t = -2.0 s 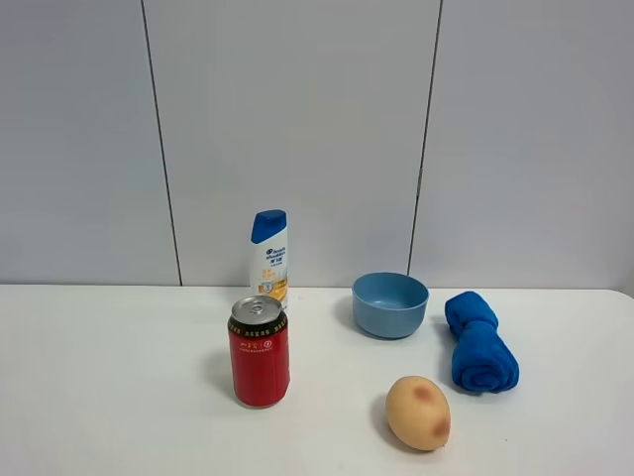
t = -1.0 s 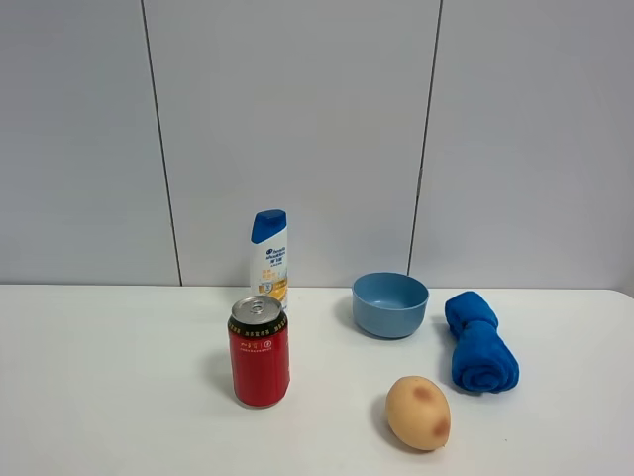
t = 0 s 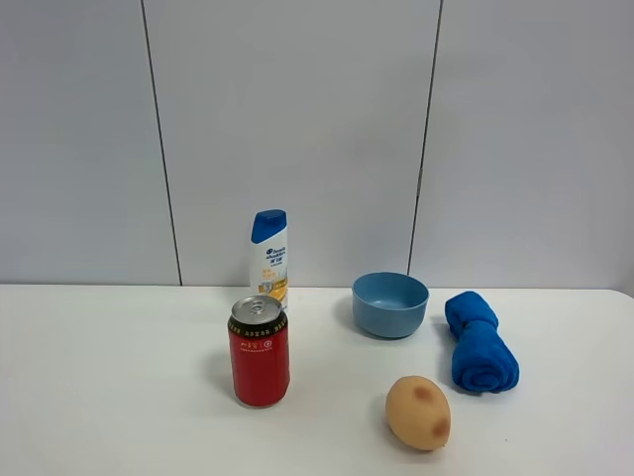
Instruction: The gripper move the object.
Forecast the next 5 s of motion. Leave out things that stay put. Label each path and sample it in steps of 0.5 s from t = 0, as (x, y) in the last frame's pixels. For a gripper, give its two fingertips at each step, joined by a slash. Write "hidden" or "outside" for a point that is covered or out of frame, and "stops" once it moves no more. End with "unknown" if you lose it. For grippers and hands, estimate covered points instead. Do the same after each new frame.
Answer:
black robot gripper: outside (290, 166)/(311, 114) (285, 192)/(298, 156) (274, 217)/(282, 194) (262, 229)/(270, 207) (251, 241)/(258, 221) (241, 256)/(248, 237) (230, 259)/(237, 240) (223, 264)/(229, 245) (225, 272)/(232, 252) (223, 271)/(232, 251)

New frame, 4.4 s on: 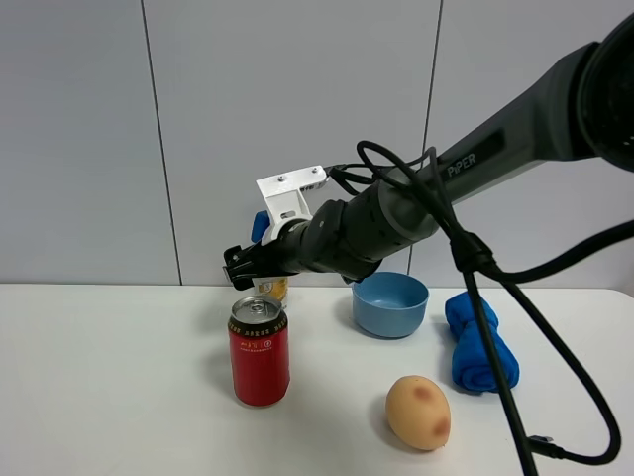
white shampoo bottle with blue cap: (268, 262) (268, 262) (268, 262) (269, 262) (271, 259) (263, 224) (273, 83) (360, 37) (431, 75) (340, 212) (342, 239)
black robot gripper: (226, 273)/(232, 253) (224, 271)/(232, 251) (222, 270)/(232, 249) (220, 268)/(235, 246) (221, 265)/(242, 240) (213, 221)/(234, 197) outside outside (374, 41)/(406, 28) (286, 179)/(317, 142) (287, 231)/(326, 201)

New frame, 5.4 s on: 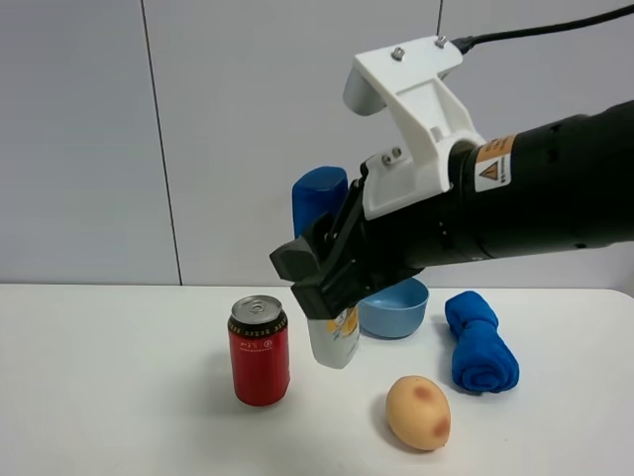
white shampoo bottle with blue cap: (328, 267) (278, 303) (248, 344) (242, 372) (242, 383) (243, 392) (241, 391) (243, 395) stops
black robot gripper: (274, 264)/(315, 233) (225, 296)/(271, 262) (198, 341)/(246, 303) (194, 371)/(243, 333) (194, 380)/(243, 343) (194, 389)/(244, 351) (192, 388)/(242, 350) (195, 392)/(244, 353) (188, 395)/(257, 334) (183, 394)/(265, 322) (181, 394)/(266, 320)

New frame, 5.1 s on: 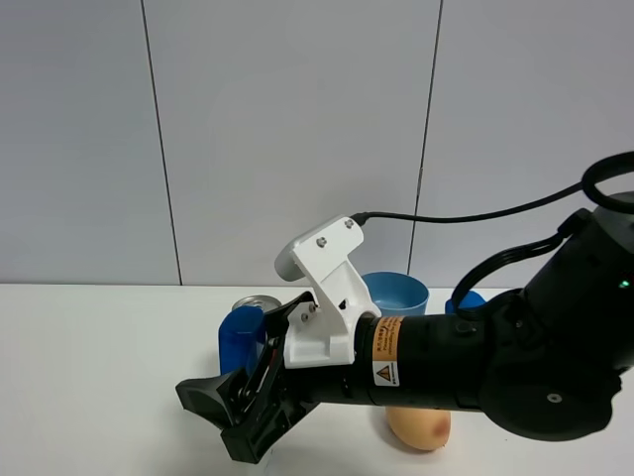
black robot gripper: (180, 394)/(266, 319) (178, 368)/(256, 295) (173, 320)/(252, 251) (236, 218)/(317, 150) (429, 118)/(510, 46) outside outside outside outside outside outside

